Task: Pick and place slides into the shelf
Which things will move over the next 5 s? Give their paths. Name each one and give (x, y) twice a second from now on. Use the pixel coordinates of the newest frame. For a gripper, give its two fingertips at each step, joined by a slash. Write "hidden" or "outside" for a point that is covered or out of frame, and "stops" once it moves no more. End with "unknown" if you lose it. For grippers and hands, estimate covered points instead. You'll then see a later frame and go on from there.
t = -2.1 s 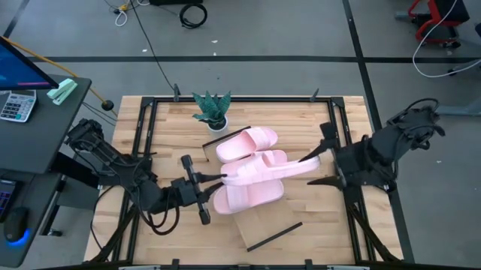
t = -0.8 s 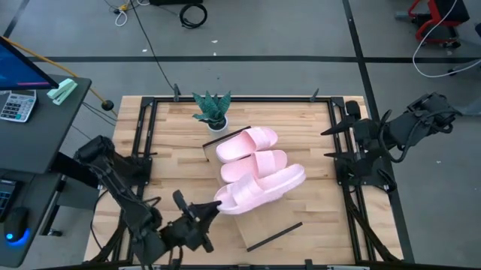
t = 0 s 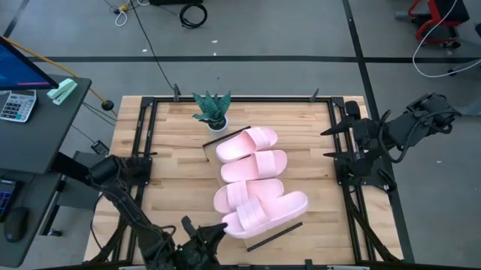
pink slide sandal: (265, 214) (262, 221) (261, 225) (258, 223) (259, 217) (262, 215) stops
pink slide sandal: (248, 196) (248, 196) (248, 196) (247, 193) (249, 190) (250, 188) stops
robot's left gripper: (227, 224)/(228, 226) (222, 235)/(223, 236) (226, 231)/(227, 232) (225, 225)/(226, 227) (227, 219)/(228, 220) (230, 216)/(231, 217) (231, 215)/(231, 216) (232, 219)/(234, 224) (234, 213)/(237, 220) stops
robot's right gripper: (323, 155)/(320, 136) (315, 154)/(315, 136) (303, 163)/(304, 145) (300, 164)/(302, 147) (300, 164)/(302, 147) (301, 165)/(302, 148) (303, 173)/(303, 157) stops

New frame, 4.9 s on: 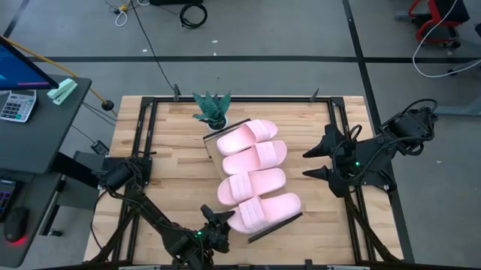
robot's left gripper: (234, 212)/(236, 217) (236, 212)/(240, 223) (235, 215)/(240, 230) (231, 219)/(233, 235) (229, 219)/(233, 235) (234, 216)/(237, 232) (223, 177)/(234, 194) (209, 136)/(219, 153) (203, 111)/(216, 124) (206, 112)/(211, 118) (221, 145)/(221, 146)
robot's right gripper: (303, 174)/(303, 157) (304, 175)/(303, 159) (304, 177)/(304, 161) (305, 178)/(304, 161) (307, 182)/(306, 165) (307, 182)/(305, 165) (303, 181)/(303, 164) (298, 171)/(299, 156) (290, 148)/(292, 135) (289, 141)/(288, 134) (302, 125)/(302, 124)

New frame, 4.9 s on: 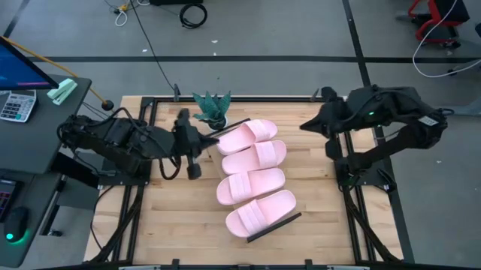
robot's left gripper: (218, 138)/(218, 139) (213, 134)/(213, 135) (162, 126)/(162, 126) (144, 126)/(144, 126) (167, 140)/(167, 140) (177, 145)/(177, 145) (181, 148)/(181, 148) (181, 149)/(181, 149) (183, 151)/(183, 151) stops
robot's right gripper: (299, 129)/(299, 128) (302, 115)/(302, 115) (297, 112)/(297, 112) (297, 111)/(297, 111) (297, 106)/(297, 106) (297, 106)/(297, 106) (297, 106)/(297, 106) (297, 106)/(297, 106) (297, 107)/(297, 107) (299, 111)/(299, 111) (313, 112)/(313, 112)

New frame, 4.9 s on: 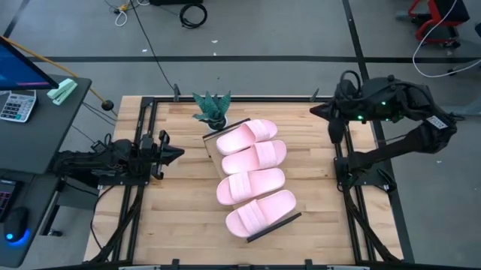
robot's right gripper: (309, 110)/(309, 110) (322, 120)/(322, 120) (319, 129)/(319, 129) (308, 136)/(308, 136) (307, 139)/(307, 139) (311, 142)/(311, 142) (312, 142)/(312, 142) (312, 145)/(312, 145) (306, 148)/(306, 148) (299, 156)/(299, 156) (298, 159)/(298, 159)

